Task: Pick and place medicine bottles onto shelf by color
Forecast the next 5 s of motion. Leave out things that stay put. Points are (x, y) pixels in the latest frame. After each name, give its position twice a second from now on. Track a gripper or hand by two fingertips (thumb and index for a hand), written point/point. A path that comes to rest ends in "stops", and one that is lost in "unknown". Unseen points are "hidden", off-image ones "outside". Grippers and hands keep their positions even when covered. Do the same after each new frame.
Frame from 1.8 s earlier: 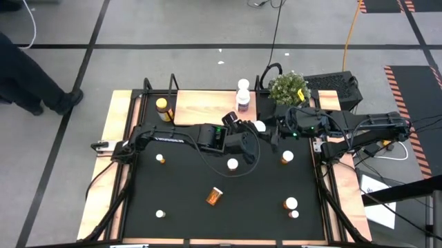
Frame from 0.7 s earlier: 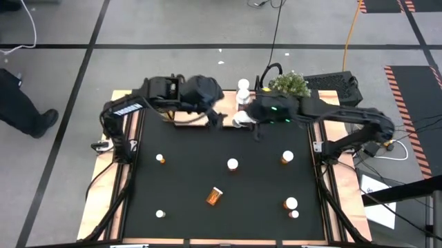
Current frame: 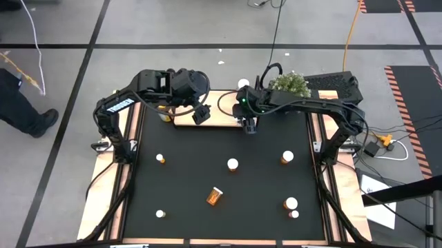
left gripper: (211, 107)/(207, 96) (210, 105)/(207, 95) (210, 104)/(207, 95) (209, 103)/(206, 93) (203, 95)/(198, 91) (218, 122)/(211, 119) (199, 132)/(193, 126) (181, 111)/(170, 107) (169, 98)/(154, 95) (168, 104)/(154, 100) (169, 109)/(156, 105)
right gripper: (238, 122)/(238, 111) (238, 120)/(239, 110) (238, 121)/(239, 108) (240, 114)/(240, 101) (245, 112)/(248, 98) (259, 138)/(261, 126) (270, 158)/(272, 149) (260, 152)/(263, 144) (253, 143)/(257, 137) stops

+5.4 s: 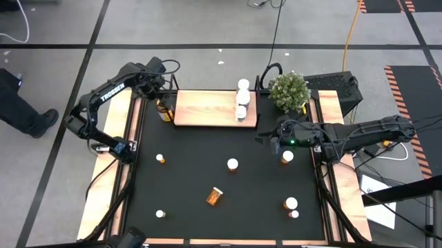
brown bottle with yellow cap: (164, 110) (164, 110) (164, 110) (164, 110) (155, 114) (151, 107) (178, 119) (197, 130) (205, 141) (214, 152) (219, 158)
left gripper: (171, 111)/(157, 107) (170, 109)/(156, 106) (168, 107)/(155, 106) (166, 105)/(154, 107) (156, 105)/(145, 110) (150, 101)/(139, 106) (169, 116)/(170, 111) (185, 130)/(193, 119) (196, 143)/(205, 133) (208, 155)/(218, 147) (212, 160)/(225, 153)
right gripper: (255, 139)/(258, 134) (255, 139)/(258, 134) (255, 139)/(258, 134) (255, 139)/(258, 134) (255, 141)/(258, 135) (253, 143)/(256, 136) (252, 145)/(252, 136) (251, 147)/(250, 137) (249, 149)/(249, 138) stops

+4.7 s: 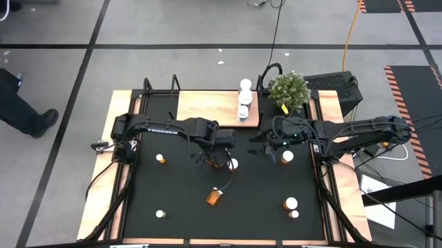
brown bottle with yellow cap: (217, 156) (220, 159) (220, 159) (220, 159) (220, 159) (218, 148) (214, 121) (220, 82) (224, 84) (226, 87) (228, 90)
left gripper: (212, 160)/(223, 153) (213, 160)/(227, 154) (210, 156)/(227, 147) (188, 138)/(198, 131) (185, 136)/(193, 128) (184, 130)/(192, 122) (182, 120)/(187, 112) (181, 111)/(186, 102) (181, 104)/(186, 95) stops
right gripper: (247, 152)/(249, 140) (247, 152)/(249, 140) (234, 154)/(233, 139) (221, 159)/(214, 147) (221, 160)/(213, 150) (221, 147)/(212, 140) (219, 119)/(211, 111) (226, 79)/(218, 71) (228, 80)/(219, 72) (229, 85)/(221, 75) (237, 92)/(229, 81)
human hand: outside outside outside outside outside outside outside outside (246, 237)/(252, 230) (252, 239)/(257, 232) (256, 241)/(261, 234)

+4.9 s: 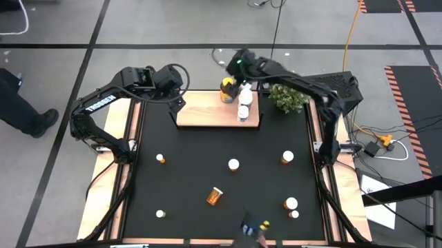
left gripper: (179, 105)/(184, 96) (186, 110)/(190, 101) (201, 125)/(193, 117) (203, 151)/(194, 143) (204, 164)/(196, 156) (195, 152)/(191, 143) (176, 133)/(172, 122) (170, 122)/(167, 110) (170, 115)/(169, 103) stops
right gripper: (231, 88)/(222, 78) (260, 105)/(257, 92) (270, 164)/(267, 155) (271, 175)/(266, 167) (257, 184)/(253, 174) (225, 183)/(223, 168) (214, 174)/(208, 160) (207, 173)/(201, 158) (200, 176)/(198, 158) (202, 178)/(202, 159) (227, 166)/(223, 156)

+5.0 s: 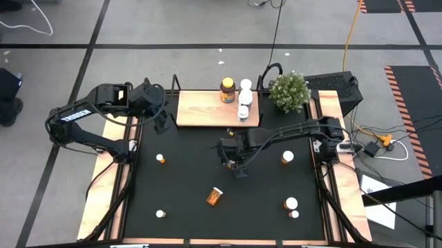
orange pill bottle with white cap: (231, 163) (222, 132) (224, 104) stops
left gripper: (170, 115)/(169, 103) (171, 114)/(170, 102) (172, 116)/(170, 105) (172, 116)/(170, 107) (172, 117)/(170, 108) (172, 117)/(170, 108) (172, 118)/(170, 108) (188, 115)/(187, 105) (209, 113)/(208, 101) (226, 110)/(225, 98) (227, 108)/(227, 97)
right gripper: (227, 166)/(223, 156) (224, 134)/(219, 126) (225, 106)/(220, 99) (224, 107)/(219, 99) (224, 107)/(220, 99) (226, 109)/(223, 97) (228, 110)/(227, 96) (246, 125)/(244, 113) (268, 145)/(265, 133) (285, 160)/(282, 150) (286, 159)/(283, 150)

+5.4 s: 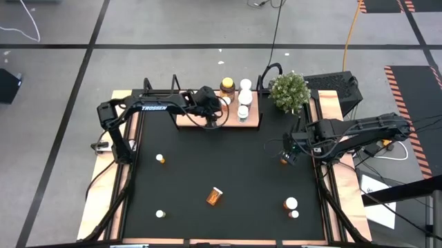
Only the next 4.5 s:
orange pill bottle with white cap: (287, 157) (287, 157) hidden hidden (246, 150) (223, 125) (223, 107) (226, 108) (225, 114) (225, 114)
left gripper: (226, 110)/(225, 97) (219, 112)/(218, 97) (220, 109)/(219, 98) (211, 104)/(209, 95) (195, 102)/(192, 92) (189, 107)/(185, 99) (186, 108)/(182, 100) (188, 104)/(183, 96) (191, 100)/(186, 93) (191, 99)/(185, 92)
right gripper: (286, 161)/(282, 151) (287, 163)/(282, 152) (286, 161)/(282, 152) (277, 159)/(274, 151) (249, 152)/(245, 143) (227, 127)/(222, 118) (226, 110)/(221, 102) (226, 110)/(222, 102) (225, 116)/(222, 107) (225, 116)/(221, 107)

